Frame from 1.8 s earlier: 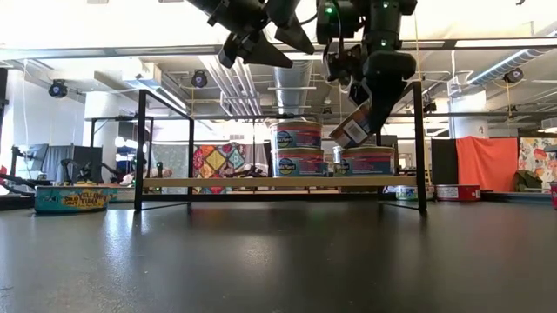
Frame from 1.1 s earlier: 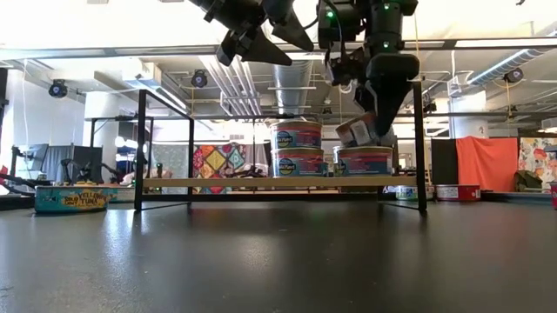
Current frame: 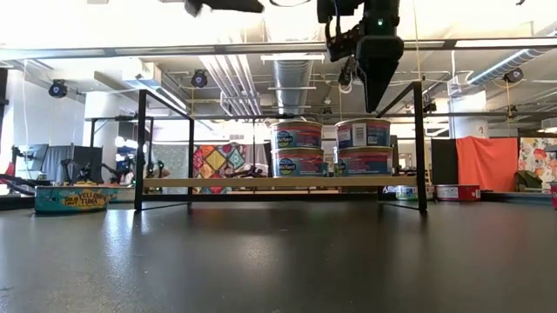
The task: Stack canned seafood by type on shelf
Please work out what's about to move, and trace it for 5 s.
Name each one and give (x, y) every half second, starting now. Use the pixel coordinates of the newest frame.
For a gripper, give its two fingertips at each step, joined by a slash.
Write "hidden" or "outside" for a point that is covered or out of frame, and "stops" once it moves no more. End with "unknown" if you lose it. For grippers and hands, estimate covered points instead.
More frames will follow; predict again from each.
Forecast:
right gripper: (370, 113)/(369, 110) (377, 121)/(376, 119) (383, 120)/(380, 118) (382, 115)/(380, 113) (381, 115)/(378, 114) (365, 115)/(363, 115) (352, 117)/(350, 116) (345, 119)/(342, 118) (343, 119)/(340, 118) (344, 120)/(341, 119) (359, 102)/(356, 100)

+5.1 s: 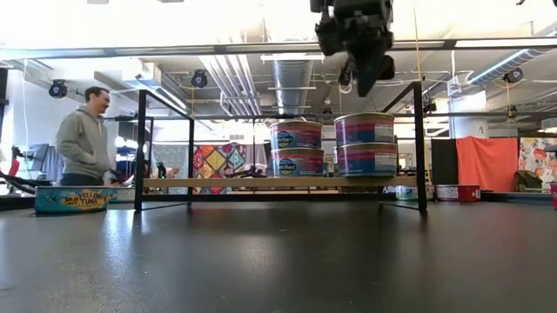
blue and pink salmon can: (296, 136) (296, 136) (296, 136) (296, 136) (296, 136) (296, 136) (299, 135) (306, 135) stops
blue and pink salmon can: (298, 163) (298, 163) (298, 163) (298, 163) (298, 163) (298, 163) (300, 163) (306, 163) stops
right gripper: (363, 97)/(360, 96) (367, 105)/(365, 104) (372, 114)/(369, 112) (376, 122)/(373, 121) (356, 114)/(353, 112) (316, 109)/(313, 107) (303, 122)/(299, 121) (316, 123)/(312, 123) (319, 123)/(316, 123) outside outside

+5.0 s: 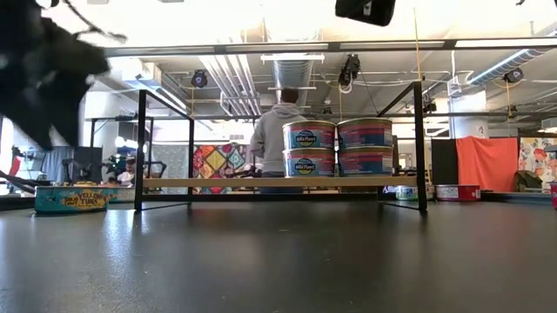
teal yellowfin tuna can: (71, 200) (71, 200) (71, 200) (86, 201) (121, 202) (157, 204) (155, 205) (129, 207) (124, 208) (161, 209) (214, 211)
left gripper: (76, 145)/(50, 150) (76, 162)/(58, 164) (76, 178)/(66, 179) (89, 183)/(84, 183) (120, 170)/(114, 170) (150, 157)/(144, 157) (175, 167)/(169, 168) (119, 166)/(113, 166) (86, 146)/(80, 146) (148, 183)/(141, 183) (226, 162)/(220, 164)
right gripper: outside outside outside (332, 11)/(329, 9) (337, 7)/(334, 6) (341, 4)/(339, 2) (339, 7)/(336, 5) outside outside outside outside

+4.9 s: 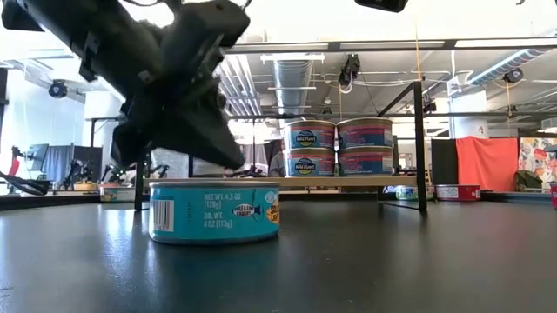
teal yellowfin tuna can: (214, 211) (214, 211) (214, 211) (214, 211) (242, 209) (243, 210) (244, 210) (251, 211) (254, 211) stops
left gripper: (242, 166)/(236, 168) (163, 146)/(157, 148) (92, 207)/(82, 213) (143, 234)/(134, 240) (186, 225)/(180, 229) (144, 191)/(138, 195) (122, 210)/(111, 216) (170, 225)/(161, 229) (98, 208)/(90, 213) (101, 195)/(93, 200) (156, 198)/(138, 201)
right gripper: outside (362, 39)/(357, 37) (360, 114)/(354, 111) (305, 164)/(297, 161) (309, 185)/(299, 181) (363, 156)/(356, 154) (321, 182)/(314, 179) (329, 180)/(320, 176) (352, 138)/(345, 135) (362, 126)/(356, 122) (350, 140)/(343, 137)

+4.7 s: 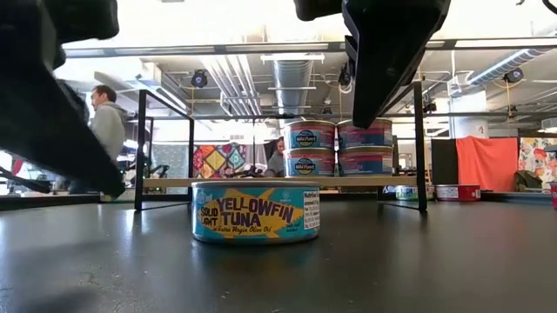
teal yellowfin tuna can: (256, 211) (256, 210) (256, 209) (259, 207) (277, 203) (273, 164) (252, 101) (232, 38) (237, 67) (229, 98) (232, 116)
left gripper: (123, 190)/(115, 196) (178, 204)/(154, 204) (233, 217)/(193, 212) (280, 227)/(227, 219) (298, 221)/(242, 218) (286, 176)/(239, 181) (256, 105)/(223, 121) (225, 33)/(207, 61) (234, 64)/(212, 79) (225, 100)/(210, 102) (226, 119)/(216, 117)
right gripper: (363, 129)/(356, 125) (341, 148)/(334, 144) (319, 167)/(311, 163) (305, 178)/(297, 174) (323, 154)/(317, 150) (334, 115)/(328, 112) (340, 66)/(334, 63) (346, 17)/(340, 15) (356, 5)/(351, 3) (361, 5)/(356, 2) (370, 6)/(365, 4)

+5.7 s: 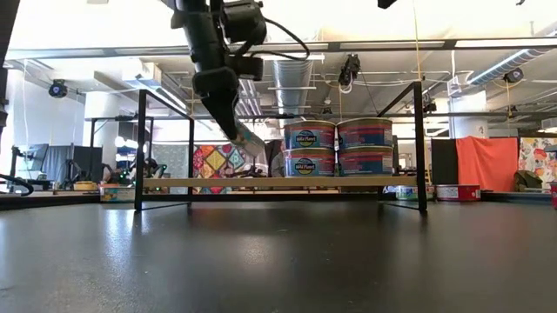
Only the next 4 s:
teal yellowfin tuna can: (241, 136) (252, 159) (246, 167) (246, 167) (257, 168) (261, 168) (260, 168) stops
left gripper: (234, 139)/(229, 136) (241, 162)/(236, 156) (225, 167)/(227, 161) (220, 168)/(222, 165) (233, 166)/(235, 165) (254, 153)/(256, 152) (267, 161)/(268, 159) (264, 166)/(267, 164) (270, 154)/(272, 153)
right gripper: (384, 9)/(379, 6) (385, 10)/(379, 7) (385, 10)/(379, 7) (385, 10)/(379, 7) (385, 10)/(379, 7) (392, 13)/(386, 10) (396, 13)/(391, 10) stops

